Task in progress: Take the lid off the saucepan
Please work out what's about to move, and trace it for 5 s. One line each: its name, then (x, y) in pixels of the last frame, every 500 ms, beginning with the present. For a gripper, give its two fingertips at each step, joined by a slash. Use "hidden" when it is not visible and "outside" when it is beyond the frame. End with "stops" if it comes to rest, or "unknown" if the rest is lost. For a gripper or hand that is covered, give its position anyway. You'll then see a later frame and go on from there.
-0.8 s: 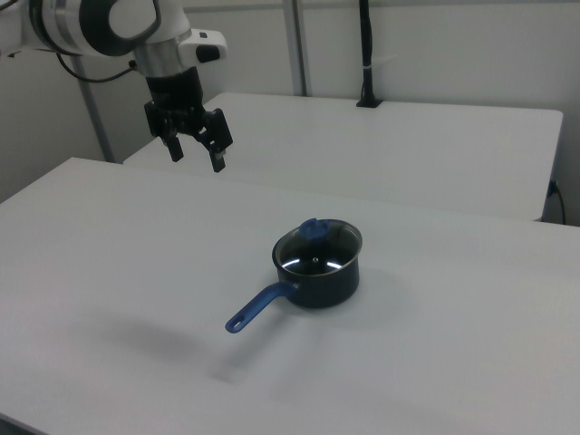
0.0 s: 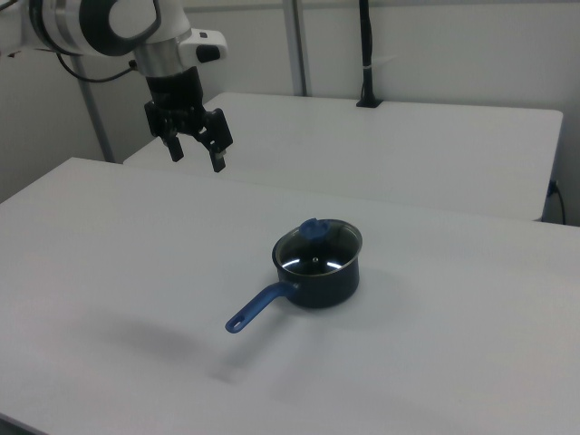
glass lid with blue knob: (317, 247) (317, 247) (317, 247) (317, 248) (308, 248) (239, 240) (171, 231) (153, 262) (147, 288) (153, 291) (160, 294)
gripper: (221, 170)/(183, 161) (256, 181)/(213, 174) (332, 211)/(294, 200) (336, 238)/(305, 226) (336, 239)/(312, 230) (322, 227)/(301, 218) (199, 208)/(175, 203) (152, 264)/(129, 255) (169, 282)/(148, 274) (177, 273)/(146, 261) (180, 200)/(148, 191)

